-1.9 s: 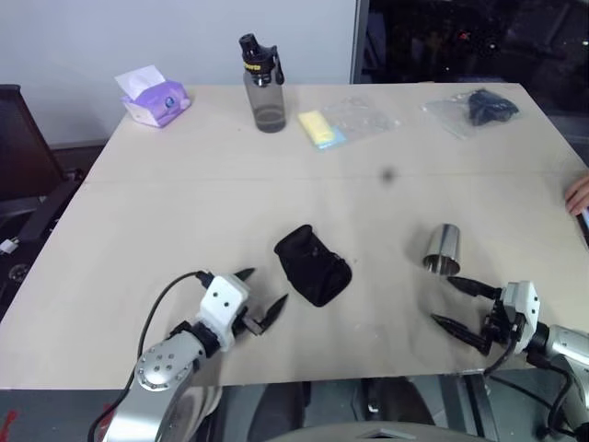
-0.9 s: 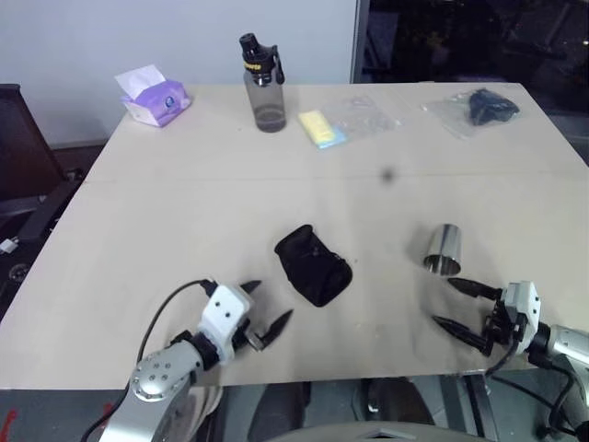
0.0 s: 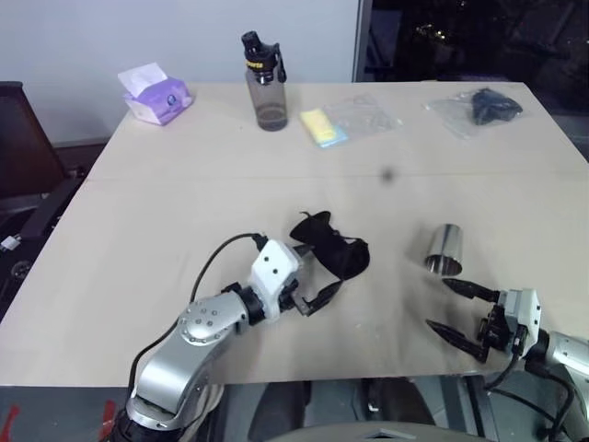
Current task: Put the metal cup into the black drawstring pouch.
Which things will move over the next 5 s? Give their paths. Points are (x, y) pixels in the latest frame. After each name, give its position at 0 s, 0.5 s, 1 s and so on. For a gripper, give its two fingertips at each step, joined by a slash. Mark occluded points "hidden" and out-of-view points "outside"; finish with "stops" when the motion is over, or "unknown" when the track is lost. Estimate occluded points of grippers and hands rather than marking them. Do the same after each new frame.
black drawstring pouch: (332, 246) (324, 230) (332, 228) (341, 225) (349, 223) (346, 211) (346, 211) (345, 198) (349, 195) (347, 195) (334, 194)
metal cup: (445, 250) (445, 250) (450, 250) (455, 250) (465, 250) (478, 250) (484, 250) (463, 225) (391, 198) (371, 213) (357, 203)
left gripper: (315, 245)/(343, 280) (291, 230)/(319, 252) (303, 229)/(323, 244) (315, 227)/(327, 236) (326, 225)/(330, 228) (321, 214)/(326, 217) (322, 214)/(327, 217) (320, 198)/(325, 202) (328, 194)/(331, 198) (336, 197)/(340, 201) (352, 203)/(356, 207)
right gripper: (442, 279)/(425, 320) (443, 278)/(425, 319) (448, 273)/(426, 305) (453, 268)/(426, 292) (461, 264)/(429, 282) (490, 265)/(453, 283) (488, 263)/(444, 261) (462, 231)/(454, 234) (400, 214)/(386, 217) (375, 222)/(365, 231) (360, 217)/(354, 224)

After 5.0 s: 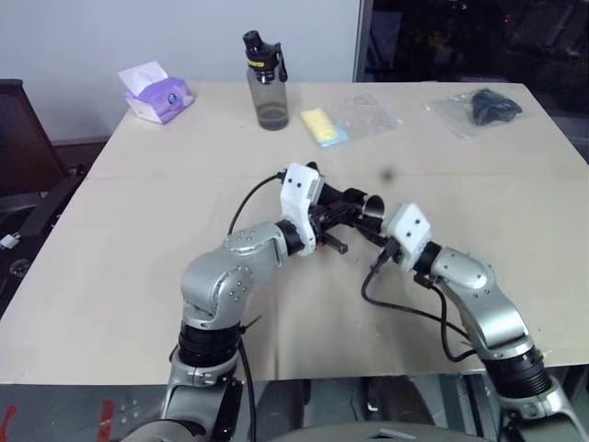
black drawstring pouch: (334, 194) (340, 177) (344, 162) (339, 169) (338, 171) (343, 194) (336, 208) (331, 214) (319, 236) (306, 238) (306, 239)
metal cup: (357, 203) hidden hidden hidden hidden hidden (351, 215) (348, 219) (337, 241) (328, 250) (327, 251)
left gripper: (352, 203)/(356, 207) (355, 198)/(358, 202) (357, 193)/(361, 197) (364, 185)/(367, 189) (368, 189)/(372, 192) (361, 183)/(364, 187) (349, 185)/(352, 190) (343, 198)/(346, 203) (327, 223)/(330, 227) (314, 234)/(318, 239) (313, 240)/(317, 245)
right gripper: (360, 217)/(354, 224) (369, 187)/(362, 194) (376, 160)/(370, 167) (362, 185)/(356, 191) (352, 196)/(346, 203) (380, 184)/(365, 192) (397, 192)/(377, 206) (397, 206)/(378, 229) (383, 208)/(366, 232) (376, 210)/(361, 236) (370, 215)/(352, 233)

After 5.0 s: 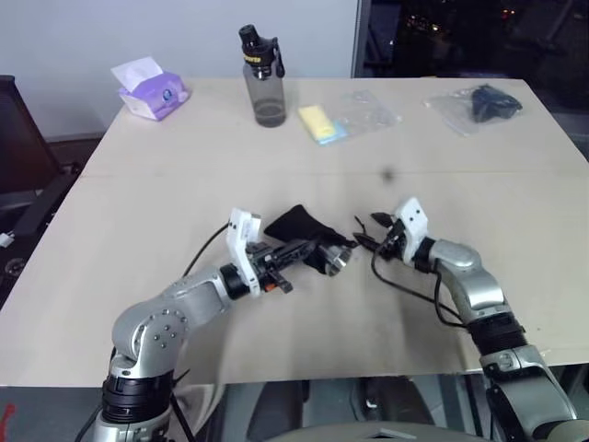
black drawstring pouch: (306, 239) (306, 238) (320, 204) (339, 192) (355, 190) (337, 204) (328, 203) (324, 205) (317, 206) (300, 220) (292, 227)
metal cup: (327, 251) (325, 251) (331, 204) (345, 193) (355, 192) (335, 202) hidden hidden hidden hidden hidden
left gripper: (313, 240)/(317, 245) (314, 240)/(318, 245) (310, 200)/(314, 204) (294, 200)/(306, 205) (274, 146)/(294, 155) (330, 141)/(346, 161) (340, 140)/(351, 153) (336, 170)/(343, 179) (320, 166)/(338, 182) (263, 227)/(285, 248) (241, 261)/(264, 283)
right gripper: (370, 215)/(352, 233) (359, 225)/(360, 229) (396, 122)/(392, 125) (393, 85)/(388, 90) (363, 83)/(358, 87) (332, 96)/(329, 99) (326, 92)/(322, 96) outside (410, 0)/(399, 0) (424, 162)/(409, 177) (432, 253)/(417, 277)

